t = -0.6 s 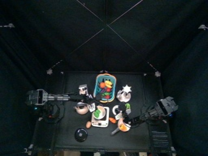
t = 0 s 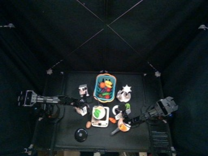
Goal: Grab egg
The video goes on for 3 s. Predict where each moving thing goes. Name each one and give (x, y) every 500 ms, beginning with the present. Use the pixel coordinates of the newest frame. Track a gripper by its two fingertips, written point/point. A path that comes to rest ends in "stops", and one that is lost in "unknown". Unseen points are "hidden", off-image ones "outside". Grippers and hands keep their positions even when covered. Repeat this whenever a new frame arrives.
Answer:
robot's left gripper: (90, 109)/(91, 115) (87, 117)/(89, 122) (86, 119)/(89, 124) (88, 122)/(92, 127) (88, 122)/(92, 128) (87, 122)/(91, 127) (87, 121)/(91, 126)

